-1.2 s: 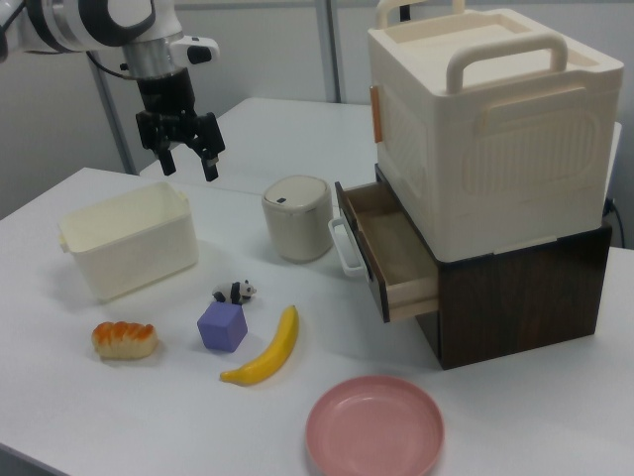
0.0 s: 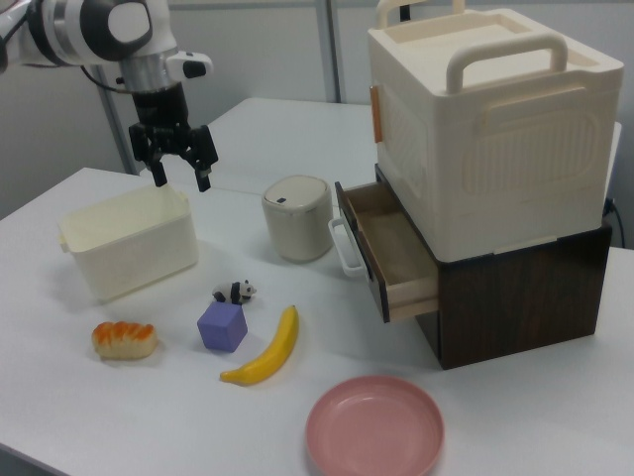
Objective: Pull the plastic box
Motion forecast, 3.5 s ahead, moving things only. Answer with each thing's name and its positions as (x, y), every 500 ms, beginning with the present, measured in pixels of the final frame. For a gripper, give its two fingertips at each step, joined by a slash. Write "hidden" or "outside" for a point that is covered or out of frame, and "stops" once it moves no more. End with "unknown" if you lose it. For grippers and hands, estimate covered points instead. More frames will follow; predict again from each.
cream plastic box: (131, 240) (131, 240) (131, 240) (133, 241) (140, 245) (148, 250) stops
gripper: (204, 190)/(164, 186) (199, 196)/(152, 199) (157, 187)/(111, 202) (155, 216)/(114, 233) (163, 229)/(122, 246) (196, 239)/(153, 253) (194, 217)/(150, 229) (212, 180)/(169, 181)

